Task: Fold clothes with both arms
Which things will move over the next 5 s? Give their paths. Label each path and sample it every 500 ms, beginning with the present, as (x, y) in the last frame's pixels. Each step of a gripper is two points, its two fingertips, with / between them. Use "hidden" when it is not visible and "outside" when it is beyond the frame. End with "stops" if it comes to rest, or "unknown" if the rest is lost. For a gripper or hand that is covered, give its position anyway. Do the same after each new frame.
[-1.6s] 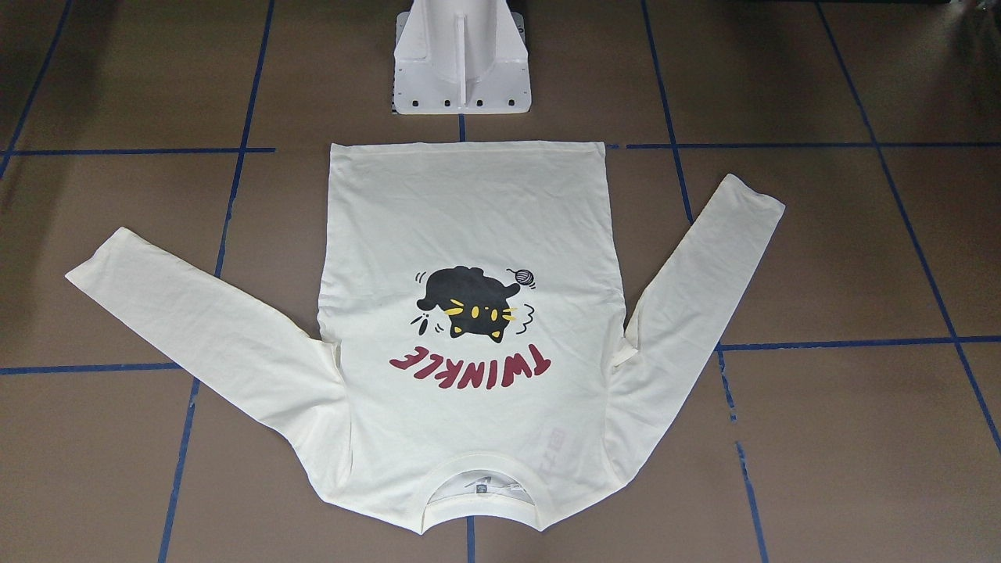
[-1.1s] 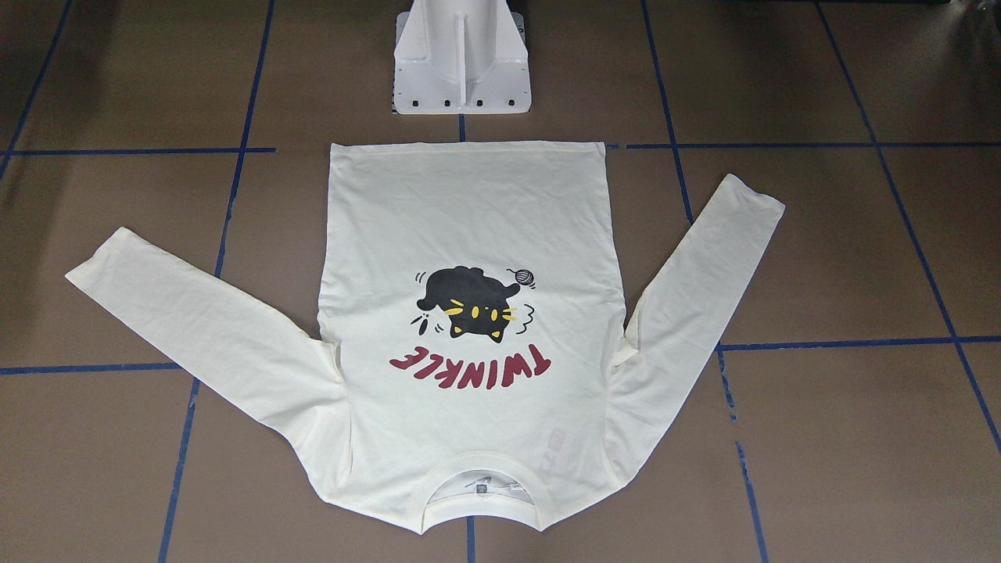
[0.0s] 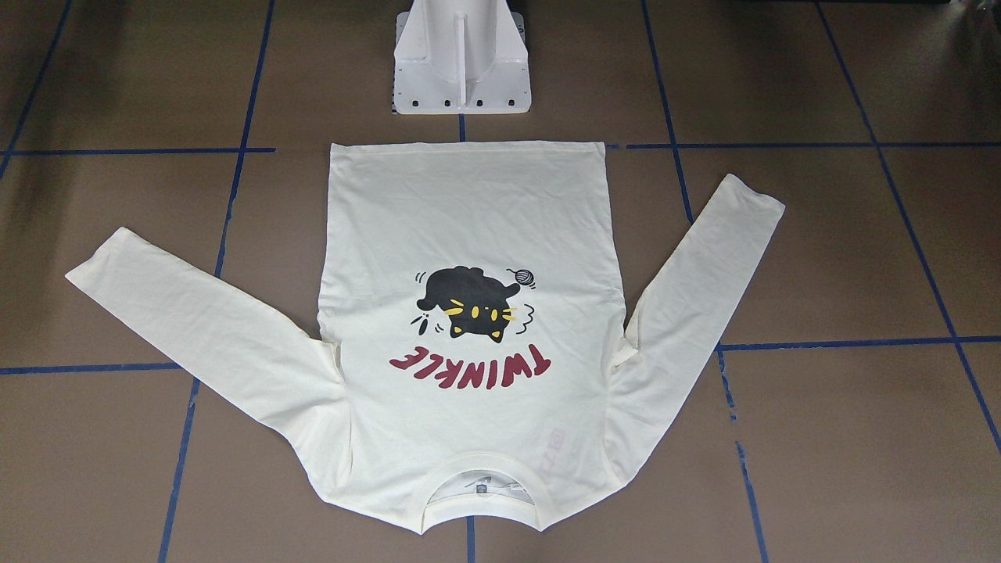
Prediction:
cream long-sleeve cat shirt: (460, 332) (460, 332) (460, 332) (460, 332) (460, 332) (460, 332) (460, 332) (470, 333) (480, 334) (487, 334) (492, 333)
robot's right gripper: outside outside (54, 260)/(18, 266) (80, 279)/(54, 283) (80, 281)/(57, 285) (79, 281)/(70, 282) (83, 278)/(83, 278) (126, 279)/(126, 279) (234, 304)/(234, 304) (418, 325)/(417, 325) (556, 334)/(555, 334)

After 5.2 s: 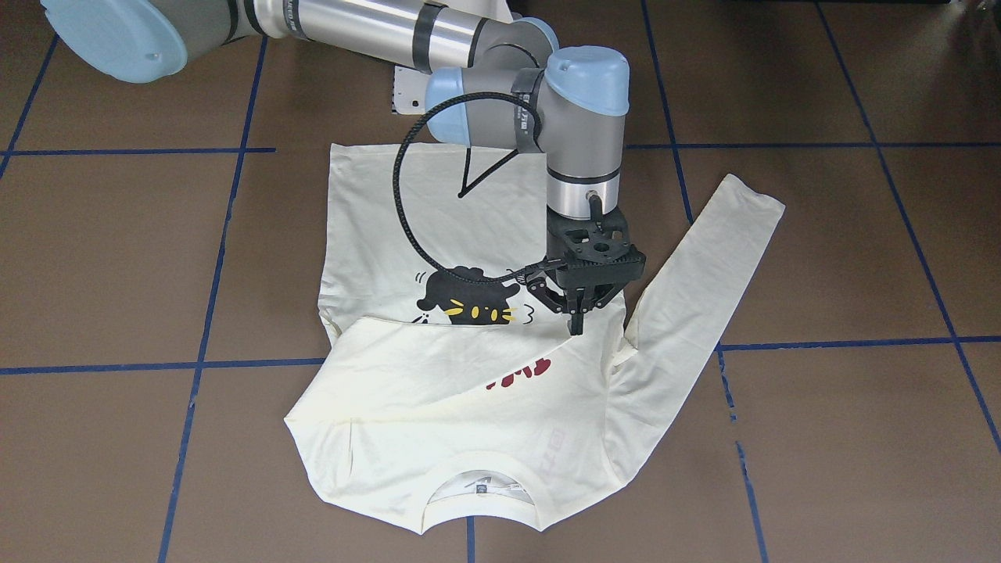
robot's left gripper: outside outside outside (980, 257)/(914, 220) (851, 243)/(797, 215) (789, 210)/(740, 187) (767, 199)/(721, 179) (755, 195)/(715, 178) (751, 195)/(715, 179) (744, 195)/(726, 187) (754, 205)/(754, 205)
robot's right gripper: (578, 332)/(578, 332) (629, 328)/(594, 329) (625, 341)/(554, 340) (472, 364)/(397, 365) (255, 373)/(174, 386) (84, 299)/(2, 316) (34, 267)/outside stops

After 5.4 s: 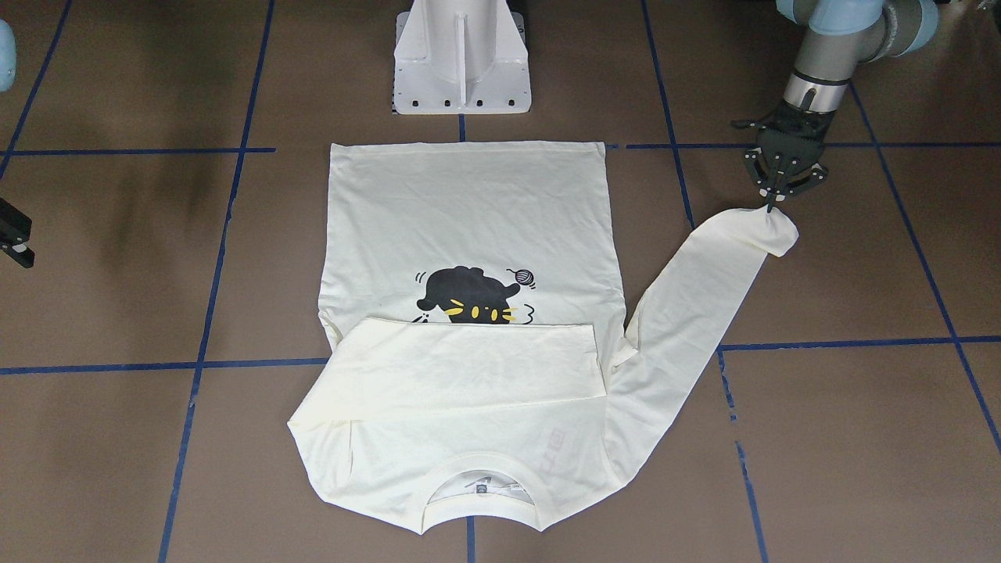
cream long-sleeve cat shirt: (496, 335) (485, 337) (475, 339) (473, 339) stops
robot's left gripper: (778, 230)/(777, 230) (723, 285)/(722, 285) (608, 339)/(606, 338) (477, 354)/(476, 354) (407, 338)/(406, 338) (369, 327)/(359, 324) (403, 330)/(343, 305) (573, 359)/(508, 324) (792, 394)/(719, 348) (890, 404)/(811, 354) (894, 403)/(815, 354)
robot's right gripper: (12, 262)/outside outside outside outside outside outside outside (43, 272)/outside (249, 292)/(171, 306) (390, 336)/(321, 343) (443, 347)/(381, 350)

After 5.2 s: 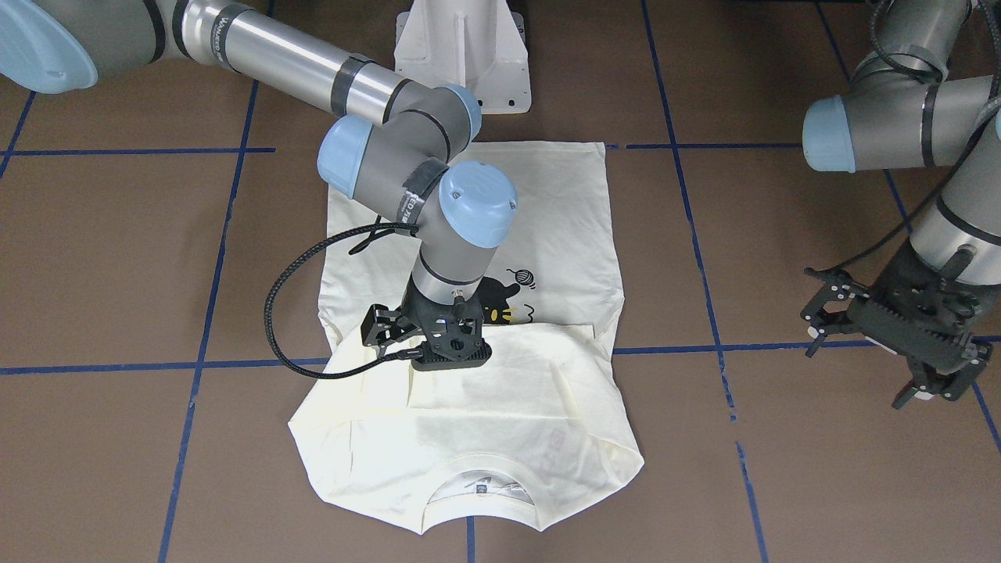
robot's left gripper: (894, 403)/(814, 355) (894, 402)/(815, 355) (894, 403)/(815, 356) (894, 402)/(814, 355) (893, 401)/(813, 355) (854, 364)/(776, 329) (756, 267)/(694, 247) (655, 197)/(611, 187) (604, 154)/(576, 152) (605, 148)/(580, 148) (608, 150)/(584, 151)
robot's right gripper: (443, 350)/(383, 353) (432, 351)/(376, 356) (415, 357)/(361, 365) (372, 362)/(316, 372) (287, 369)/(223, 383) (307, 339)/(237, 354) (323, 235)/(257, 240) (357, 173)/(304, 174) (357, 144)/(311, 146) stops

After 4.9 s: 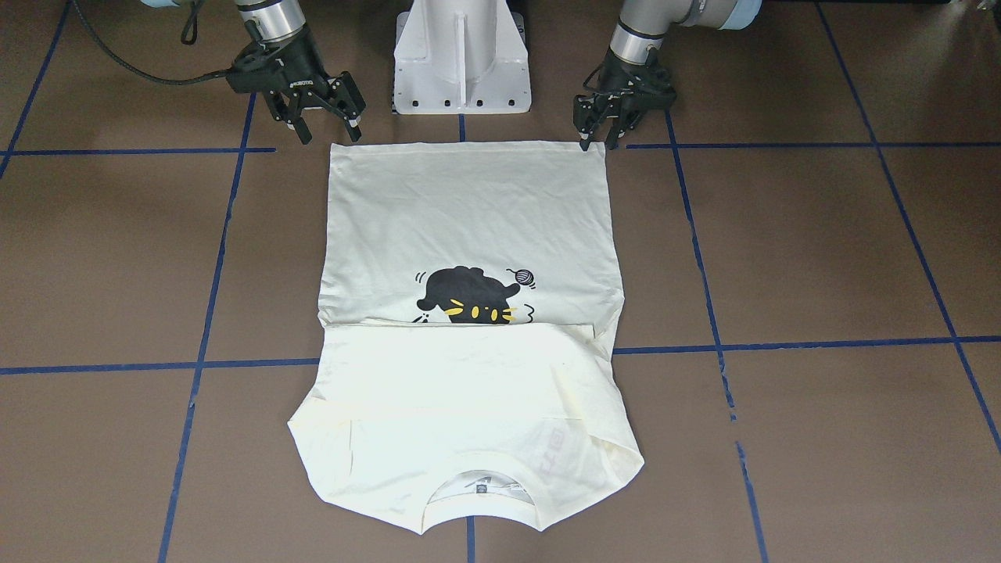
robot's left gripper: (607, 149)/(584, 150) (610, 150)/(587, 152) (605, 148)/(587, 149) (600, 148)/(591, 149) (595, 148)/(595, 148) (590, 145)/(589, 145) stops
robot's right gripper: (357, 141)/(312, 143) (357, 141)/(311, 143) (354, 142)/(309, 144) (354, 142)/(309, 144) (353, 142)/(309, 142) (342, 151)/(317, 146) (340, 155)/(317, 150) (342, 152)/(323, 148) (344, 150)/(331, 147) stops

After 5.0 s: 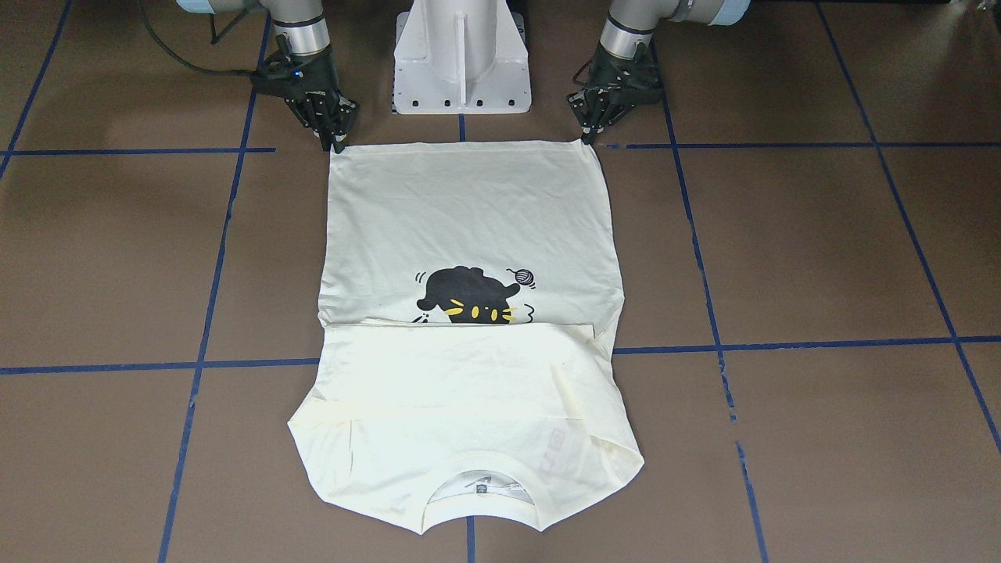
cream long-sleeve cat shirt: (468, 336) (466, 284) (465, 231) (466, 228) (469, 263) (472, 299) stops
robot's left gripper: (586, 144)/(586, 144) (582, 129)/(581, 129) (590, 23)/(589, 23) (603, 29)/(602, 29) (632, 134)/(631, 134) (641, 255)/(640, 255) (645, 319)/(645, 319) (644, 323)/(630, 322) (666, 276)/(611, 268) (630, 231)/(589, 225) (610, 220)/(582, 216)
robot's right gripper: (339, 152)/(332, 151) (336, 141)/(336, 141) (307, 50)/(306, 50) (298, 44)/(298, 44) (289, 140)/(288, 139) (302, 273)/(301, 273) (303, 342)/(302, 342) (313, 346)/(300, 342) (330, 341)/(276, 333) stops

